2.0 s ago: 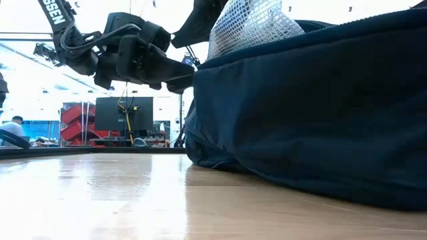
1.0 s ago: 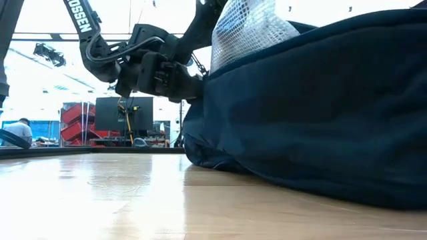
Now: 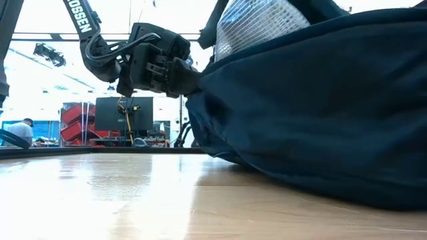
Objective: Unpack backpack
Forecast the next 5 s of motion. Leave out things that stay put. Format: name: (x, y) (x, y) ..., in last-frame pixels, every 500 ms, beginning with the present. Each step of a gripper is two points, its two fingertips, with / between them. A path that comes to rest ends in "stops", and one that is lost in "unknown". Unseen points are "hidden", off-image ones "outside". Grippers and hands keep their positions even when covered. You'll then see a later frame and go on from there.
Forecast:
dark navy backpack: (326, 105) (325, 103) (325, 103) (326, 103) (326, 103) (327, 101) (330, 97) stops
robot's left gripper: (219, 86)/(219, 86) (212, 68)/(211, 68) (230, 67)/(224, 74) (215, 22)/(208, 42) (223, 24)/(207, 53) (242, 23)/(225, 60) (261, 19)/(245, 53) (254, 47)/(251, 52) (241, 60)/(241, 60) (234, 70)/(234, 70) (235, 62)/(235, 62)
robot's right gripper: (203, 35)/(203, 35) (229, 25)/(229, 25) (231, 25)/(231, 25) (236, 18)/(236, 18) (242, 1)/(242, 1) outside outside outside outside outside outside/(202, 0)

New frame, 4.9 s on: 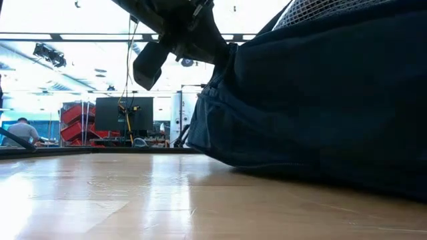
dark navy backpack: (331, 97) (328, 97) (326, 101) (325, 102) (321, 103) (318, 105) (319, 105) (320, 105) (317, 104) (302, 114) (295, 115)
robot's left gripper: (235, 63)/(235, 63) (229, 56)/(229, 56) (226, 51)/(226, 51) (226, 50)/(226, 50) (224, 51)/(224, 51) (216, 61)/(216, 61) (213, 70)/(213, 70) (205, 88)/(205, 88) (202, 77)/(202, 77) (200, 72)/(200, 72) (198, 73)/(198, 73)
robot's right gripper: outside (238, 74)/(239, 74) (247, 74)/(249, 75) (213, 59)/(231, 72) (218, 77)/(219, 78) (251, 64)/(251, 64) (308, 38)/(308, 38) outside outside (350, 108)/(350, 108) (325, 2)/(325, 3)

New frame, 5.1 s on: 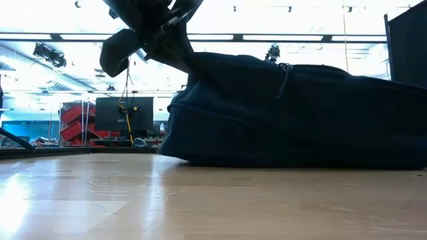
dark navy backpack: (294, 115) (294, 113) (294, 113) (292, 113) (291, 114) (288, 114) (284, 112) (277, 113) (258, 115) (243, 117) (233, 118)
robot's left gripper: (199, 72)/(199, 72) (200, 68)/(200, 68) (202, 67)/(202, 67) (193, 73)/(193, 73) (192, 74)/(192, 74) (195, 72)/(195, 72) (195, 71)/(195, 71) (195, 71)/(195, 71) (195, 71)/(195, 71) (192, 74)/(192, 74) (142, 94)/(142, 94)
robot's right gripper: outside (297, 89)/(310, 94) (253, 98)/(268, 103) (277, 92)/(277, 92) (326, 37)/(326, 37) (316, 70)/(316, 70) (275, 72)/(277, 77) (294, 40)/(300, 57) (271, 92)/(280, 103) (256, 112)/(258, 113) (297, 81)/(297, 81)

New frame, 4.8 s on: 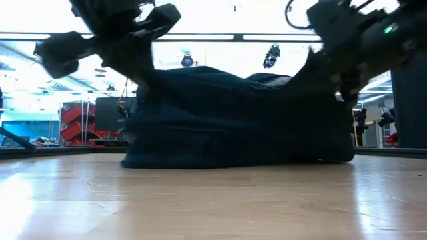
dark navy backpack: (238, 119) (224, 117) (206, 115) (197, 108) (197, 108) (197, 109) (196, 111) (197, 112) (200, 112) (207, 108) (209, 108)
robot's left gripper: (159, 91)/(159, 91) (118, 98)/(118, 98) (82, 90)/(82, 90) (86, 53)/(85, 53) (112, 3)/(94, 3) (161, 6)/(135, 14) (237, 49)/(222, 67) (230, 88)/(221, 104) (230, 96)/(229, 96) (244, 81)/(244, 81) (241, 86)/(241, 86)
robot's right gripper: (274, 100)/(274, 100) (332, 76)/(332, 76) (364, 94)/(364, 94) (340, 72)/(340, 72) (333, 76)/(333, 76) (325, 76)/(326, 76) (321, 72)/(321, 72) (309, 39)/(309, 41) (293, 31)/(292, 31) (277, 40)/(277, 40) (288, 71)/(288, 71)

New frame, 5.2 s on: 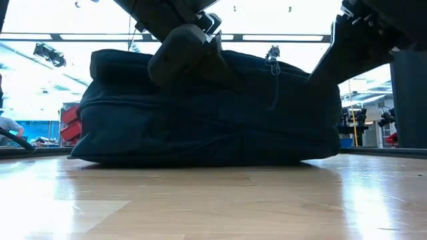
dark navy backpack: (208, 109) (206, 109) (203, 109) (181, 121) (175, 119) (170, 113) (168, 98) (159, 100) (150, 103) stops
robot's left gripper: (241, 85)/(241, 85) (242, 84)/(242, 84) (242, 86)/(242, 86) (202, 114)/(202, 114) (179, 109)/(179, 109) (122, 97)/(122, 97) (138, 25)/(133, 25) (150, 12)/(133, 9) outside (260, 49)/(262, 57) (283, 73)/(289, 81)
robot's right gripper: (304, 93)/(305, 93) (269, 93)/(283, 92) (262, 99)/(264, 98) (322, 114)/(322, 114) (345, 105)/(345, 105) (334, 116)/(334, 116) (298, 118)/(298, 118) stops

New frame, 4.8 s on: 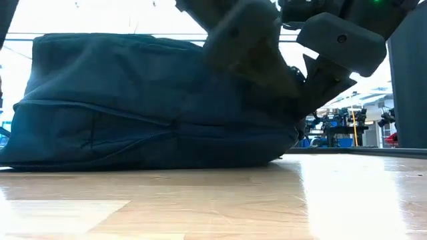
dark navy backpack: (150, 103) (147, 103) (155, 97) (148, 116) (143, 121) (142, 109) (140, 112) stops
robot's left gripper: (286, 74)/(296, 88) (277, 79)/(278, 79) (248, 50)/(248, 50) (155, 84)/(155, 84) (103, 94)/(103, 94) (110, 55)/(110, 55) (99, 57)/(80, 53) (118, 14)/outside outside (240, 55)/(243, 57) (268, 89)/(269, 94)
robot's right gripper: (295, 118)/(295, 118) (299, 117)/(299, 117) (303, 99)/(303, 99) (315, 104)/(315, 104) (291, 90)/(291, 90) (288, 99)/(293, 93) (281, 125)/(283, 122) (294, 110)/(294, 110) (297, 115)/(298, 116) (283, 109)/(284, 109) (283, 111)/(283, 111)

